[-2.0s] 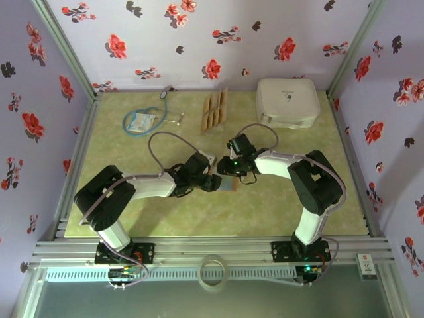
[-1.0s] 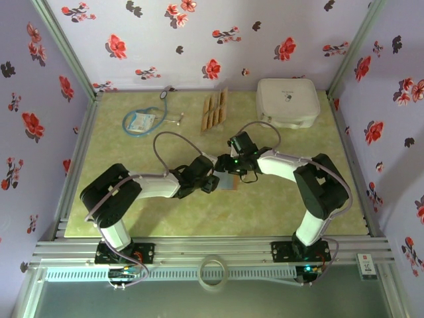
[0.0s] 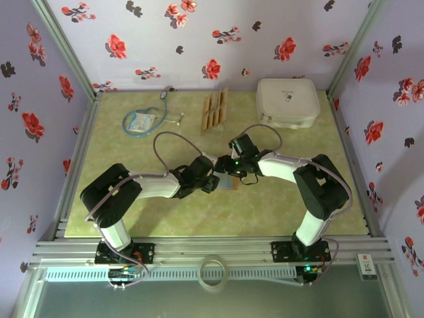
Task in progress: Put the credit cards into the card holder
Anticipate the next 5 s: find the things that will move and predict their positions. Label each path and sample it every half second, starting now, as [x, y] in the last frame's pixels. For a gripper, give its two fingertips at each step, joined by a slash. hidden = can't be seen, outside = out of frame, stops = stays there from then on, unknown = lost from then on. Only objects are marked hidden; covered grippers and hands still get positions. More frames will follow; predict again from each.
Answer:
brown card holder with clear sleeves: [219, 179] [216, 179] [216, 179] [215, 178] [215, 178] [215, 178] [213, 179] [210, 180] stops
robot's left gripper: [206, 176]/[215, 180] [200, 173]/[215, 179] [181, 160]/[199, 163] [172, 162]/[191, 165] [176, 165]/[195, 169] [184, 162]/[203, 167] [180, 171]/[199, 177] [174, 174]/[195, 179] [170, 163]/[193, 166] [160, 155]/[183, 154] [155, 153]/[177, 149]
robot's right gripper: [216, 168]/[227, 171] [212, 166]/[222, 170] [199, 161]/[209, 165] [193, 165]/[204, 170] [211, 154]/[223, 157] [236, 175]/[248, 177] [237, 177]/[240, 177] [229, 179]/[238, 180] [227, 146]/[250, 146] [227, 107]/[251, 106] [218, 103]/[227, 103]

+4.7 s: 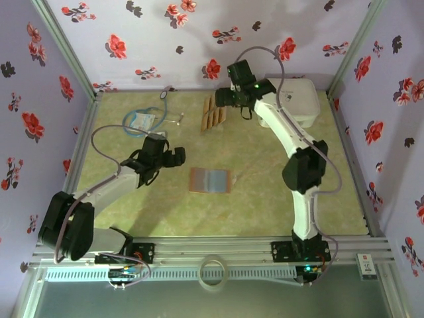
clear card rack with gold cards: [215, 111] [215, 111] [215, 111] [215, 111] [215, 111] [215, 111] [214, 112] [215, 115] [218, 119] [220, 124] [222, 127]
gold credit card: [210, 120] [210, 120] [210, 120] [210, 120] [210, 120] [210, 120] [210, 120] [212, 123] [215, 128] [218, 134] [220, 137]
robot's left gripper: [158, 154]/[180, 152] [154, 153]/[176, 148] [161, 151]/[182, 147] [164, 145]/[185, 141] [164, 146]/[185, 142] [164, 145]/[184, 141] [163, 147]/[184, 143] stops
robot's right gripper: [221, 100]/[241, 100] [218, 106]/[226, 106] [220, 116]/[230, 116] [223, 109]/[233, 110] [222, 110]/[229, 111] [222, 115]/[228, 115] [223, 115]/[225, 115] [224, 115]/[224, 115] [226, 118]/[226, 118] [231, 126]/[231, 126] [232, 133]/[238, 134]

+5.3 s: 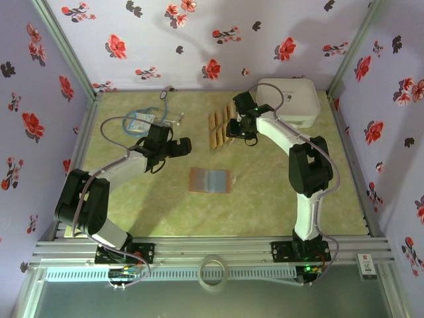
robot's right gripper: [231, 134]/[241, 135] [223, 120]/[232, 121] [221, 128]/[228, 128] [222, 129]/[230, 129] [222, 129]/[229, 128] [223, 130]/[228, 129] [218, 131]/[224, 130] [218, 135]/[224, 134] [218, 135]/[223, 133] [218, 135]/[222, 134] [214, 136]/[219, 134]

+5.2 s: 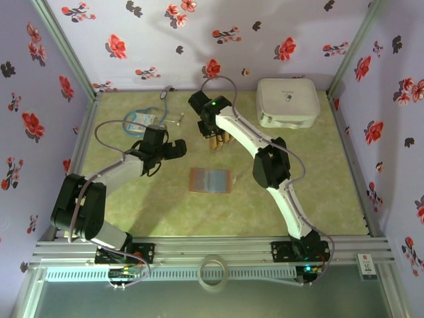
gold credit card: [220, 137] [220, 137] [220, 137] [220, 137] [220, 137] [219, 134] [218, 131] [217, 131] [219, 144] [220, 161] [220, 172]
robot's left gripper: [160, 150]/[181, 146] [160, 149]/[181, 145] [160, 150]/[181, 146] [160, 150]/[181, 145] [160, 150]/[181, 146] [159, 150]/[180, 146] [159, 150]/[180, 146] [159, 151]/[180, 147] [166, 160]/[188, 160] [166, 170]/[189, 172] [167, 171]/[190, 174]
robot's right gripper: [212, 134]/[217, 132] [217, 134]/[223, 132] [218, 136]/[223, 135] [218, 136]/[221, 135] [218, 135]/[218, 134] [216, 133]/[216, 133] [215, 129]/[216, 129] [218, 120]/[218, 120] [222, 142]/[223, 142] [226, 162]/[227, 162] [227, 170]/[227, 170]

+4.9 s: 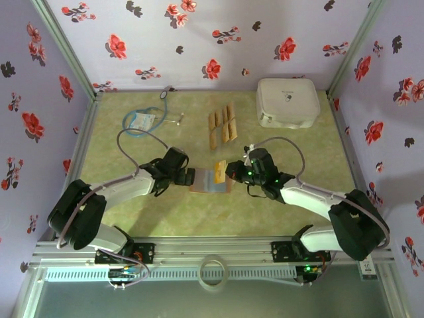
gold credit card: [220, 172] [221, 174] [219, 174] [216, 174] [215, 175] [213, 176] [212, 177] stops
robot's left gripper: [167, 171]/[189, 174] [170, 173]/[192, 177] [172, 174]/[194, 179] [170, 176]/[192, 181] stops
robot's right gripper: [226, 168]/[226, 168] [228, 171]/[228, 171] [225, 171]/[225, 171] [224, 171]/[224, 171] [222, 172]/[222, 172] [220, 173]/[220, 173] [218, 174]/[219, 174] [218, 175]/[218, 176] stops

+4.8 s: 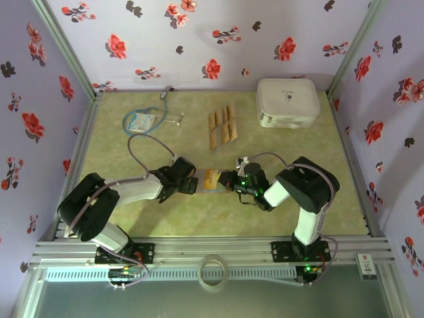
gold credit card: [211, 179] [211, 180] [211, 180] [209, 181] [209, 181] [209, 181] [209, 181] [208, 181] [205, 181] [198, 181] [196, 182]
robot's left gripper: [169, 178]/[191, 182] [169, 177]/[192, 182] [169, 178]/[191, 182] [169, 178]/[192, 182] [169, 178]/[191, 181] [158, 175]/[181, 175] stops
robot's right gripper: [217, 177]/[218, 177] [218, 178]/[218, 178] [218, 179]/[218, 179] [216, 179]/[216, 179] [211, 174]/[218, 178] [213, 164]/[218, 166] [222, 179]/[222, 179] [218, 178]/[218, 178] [214, 177]/[214, 177] [207, 178]/[207, 178] [205, 177]/[206, 177]

